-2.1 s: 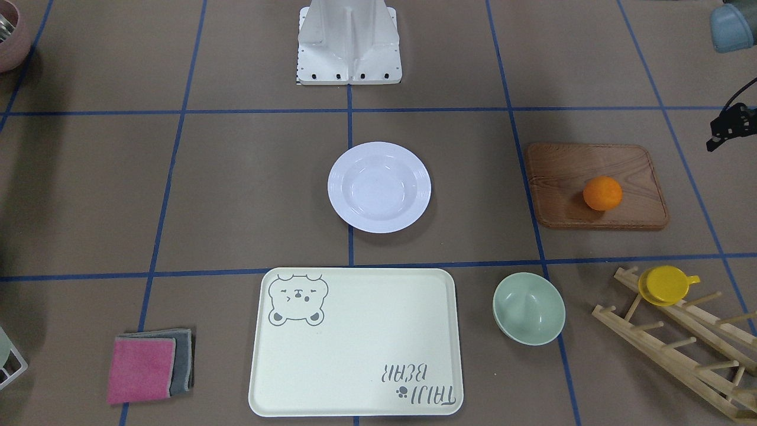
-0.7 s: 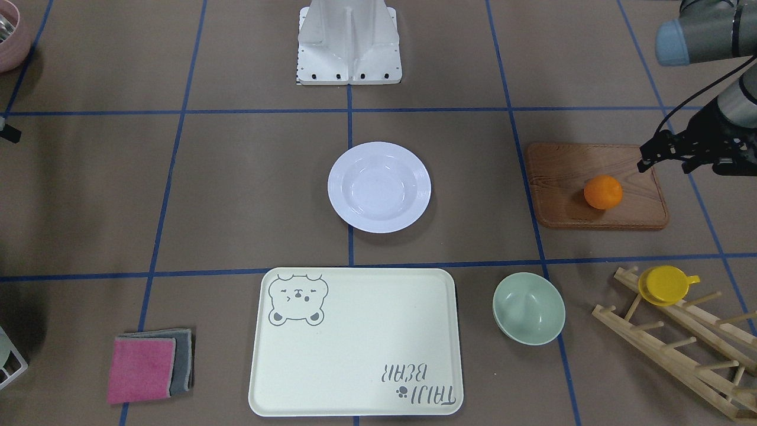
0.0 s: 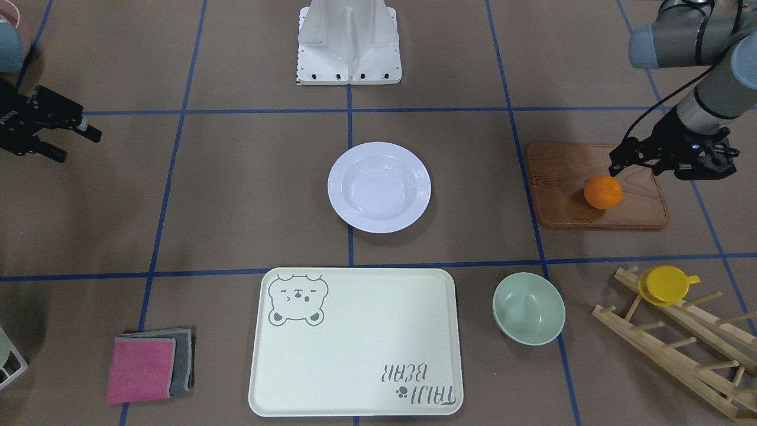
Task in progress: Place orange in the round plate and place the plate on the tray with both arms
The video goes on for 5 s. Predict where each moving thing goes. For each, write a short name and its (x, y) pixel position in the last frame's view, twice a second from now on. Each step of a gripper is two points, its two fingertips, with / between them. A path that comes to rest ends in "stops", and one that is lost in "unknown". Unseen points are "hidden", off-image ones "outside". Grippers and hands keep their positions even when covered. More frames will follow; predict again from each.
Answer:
orange: (603, 193) (603, 193) (603, 193) (596, 192) (548, 190) (499, 187) (455, 185) (422, 185) (397, 184) stops
robot's left gripper: (645, 174)/(606, 176) (634, 187)/(596, 189) (629, 191)/(592, 193) (620, 194)/(585, 197) (603, 196)/(574, 199) (540, 194)/(509, 200) (459, 179)/(428, 186) (415, 177)/(384, 185) (415, 178)/(382, 186) (419, 177)/(382, 186) (443, 177)/(404, 183)
robot's right gripper: (157, 144)/(128, 163) (222, 143)/(198, 161) (230, 141)/(206, 159) (232, 142)/(208, 159) (262, 140)/(239, 157) (306, 137)/(284, 155) (317, 150)/(298, 167) (326, 159)/(307, 174) (338, 162)/(318, 176) (346, 167)/(324, 180) (357, 167)/(336, 179)

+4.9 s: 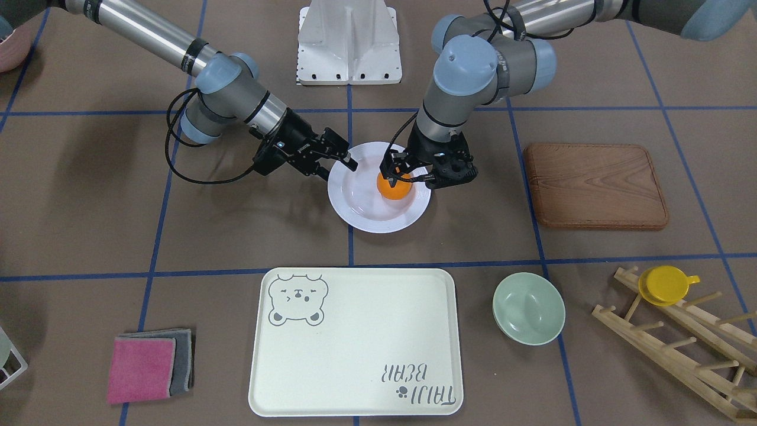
orange: (395, 183) (402, 187) (409, 191) (421, 220) (415, 257) (397, 301) (383, 330) (383, 322) (383, 322) (381, 315) (381, 314)
white round plate: (380, 187) (386, 186) (392, 186) (400, 211) (394, 246) (378, 288) (366, 319) stops
robot's left gripper: (433, 177)/(394, 183) (489, 176)/(449, 180) (537, 178)/(496, 179) (569, 183)/(528, 182) (621, 196)/(577, 191) (641, 202)/(595, 196) (643, 203)/(597, 197) (644, 203)/(598, 196) (651, 201)/(605, 195) (684, 193)/(638, 184) (721, 176)/(675, 165)
robot's right gripper: (354, 168)/(332, 180) (360, 166)/(345, 175) (358, 165)/(357, 166) (364, 175)/(363, 176) (367, 230)/(366, 231) (351, 272)/(350, 271) (348, 276)/(347, 276) (349, 274)/(328, 270) (293, 228)/(251, 232) (188, 201)/(135, 211) (36, 198)/outside

